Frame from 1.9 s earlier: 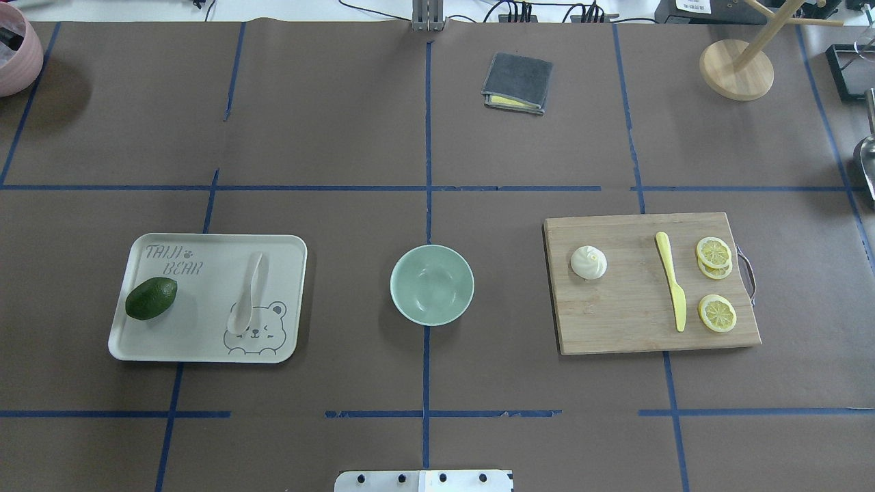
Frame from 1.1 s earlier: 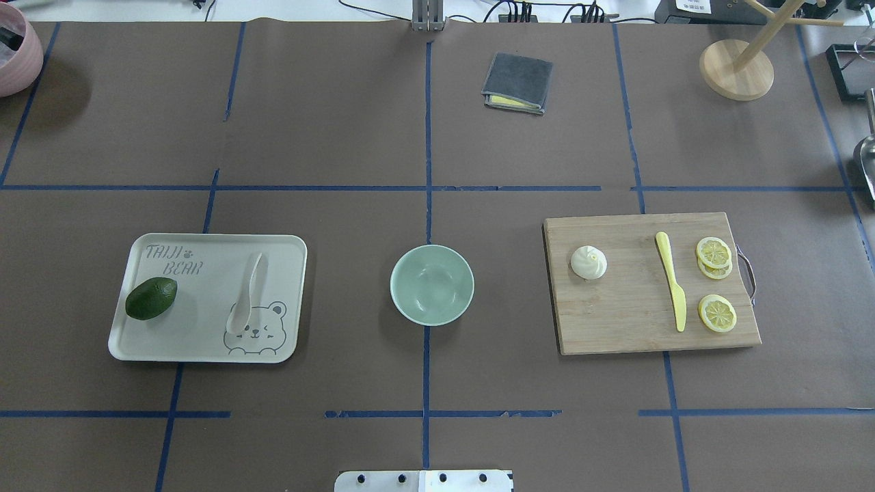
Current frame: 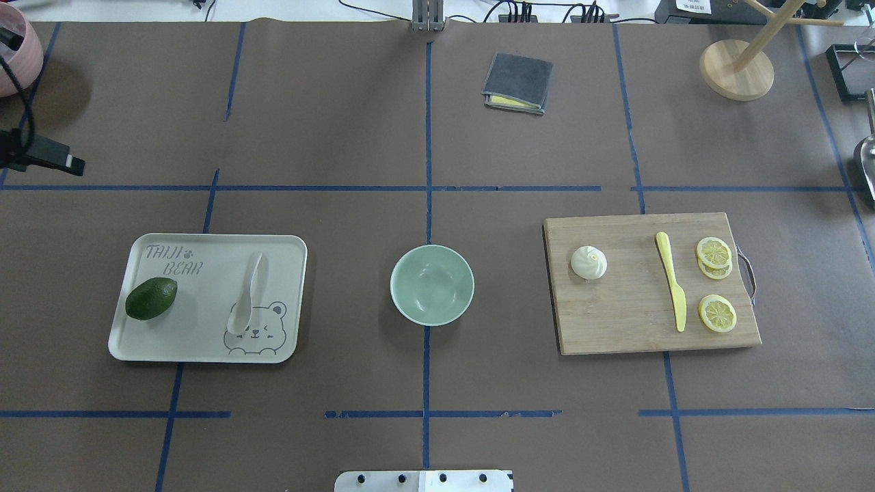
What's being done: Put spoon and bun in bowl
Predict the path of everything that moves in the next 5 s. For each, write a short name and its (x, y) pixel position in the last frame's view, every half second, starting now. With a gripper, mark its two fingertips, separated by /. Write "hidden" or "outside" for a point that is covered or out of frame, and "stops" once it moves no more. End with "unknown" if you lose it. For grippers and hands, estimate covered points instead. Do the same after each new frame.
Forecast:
white soup spoon: (247, 295) (247, 295) (247, 295) (247, 295) (247, 295) (247, 295) (247, 295) (246, 294) (270, 281) (304, 263) (330, 248)
robot's left gripper: (93, 185)/(146, 187) (191, 233)/(241, 232) (215, 260)/(263, 259) (220, 270)/(266, 271) (226, 276)/(267, 276) (235, 277)/(265, 278) (242, 281)/(262, 282) (248, 281)/(257, 281) (257, 257)/(266, 257) (310, 231)/(319, 228) (323, 225)/(332, 222)
robot's right gripper: outside (855, 136)/outside (811, 147)/(863, 153) (787, 149)/(839, 154) (774, 148)/(826, 153) (765, 151)/(816, 155) (754, 151)/(806, 156) (736, 156)/(788, 160) (674, 175)/(727, 180) (614, 215)/(665, 218) (574, 253)/(625, 252)

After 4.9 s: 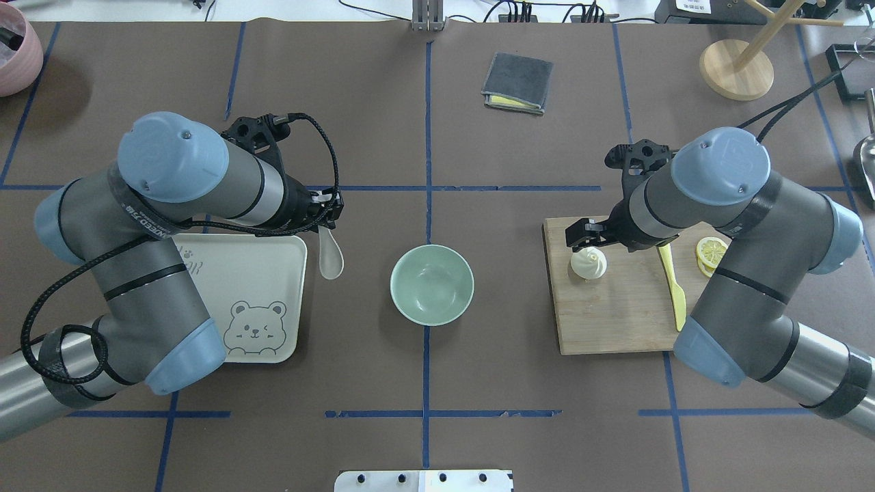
white soup spoon: (330, 249) (332, 247) (348, 242) (370, 237) (409, 245) (429, 258) (432, 272) stops
white steamed bun: (588, 262) (588, 262) (588, 262) (588, 262) (594, 253) (597, 248) (590, 243) (562, 239) (506, 253) (459, 274) (436, 287)
robot's left gripper: (321, 226)/(330, 223) (326, 224)/(334, 220) (326, 223)/(336, 220) (355, 215)/(364, 211) (397, 220)/(405, 215) (419, 244)/(428, 239) (413, 252)/(428, 243) (365, 248)/(415, 226) (277, 194)/(335, 186) (167, 146)/(229, 152) (48, 94)/(114, 116)
robot's right gripper: (579, 245)/(629, 245) (571, 263)/(620, 261) (568, 263)/(613, 261) (578, 262)/(601, 262) (585, 251)/(601, 251) (587, 243)/(604, 244) (581, 240)/(598, 240) (560, 233)/(577, 233) (499, 246)/(517, 248) (445, 273)/(463, 274) (424, 278)/(451, 281)

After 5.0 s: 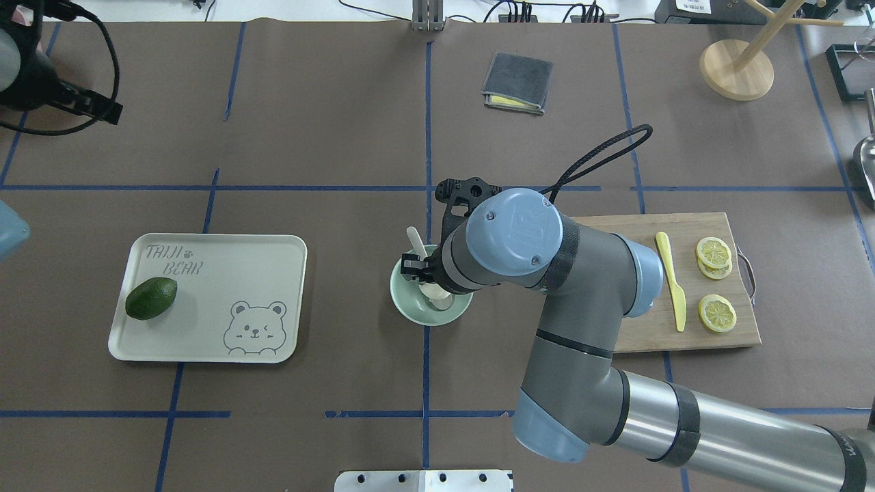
robot's left gripper: (47, 93)/(112, 116) outside outside outside outside outside outside outside stops
robot's right gripper: (424, 278)/(451, 281) (408, 271)/(462, 277) (443, 249)/(499, 254) (549, 207)/(606, 205) (694, 168)/(750, 160) (849, 157)/outside outside outside stops

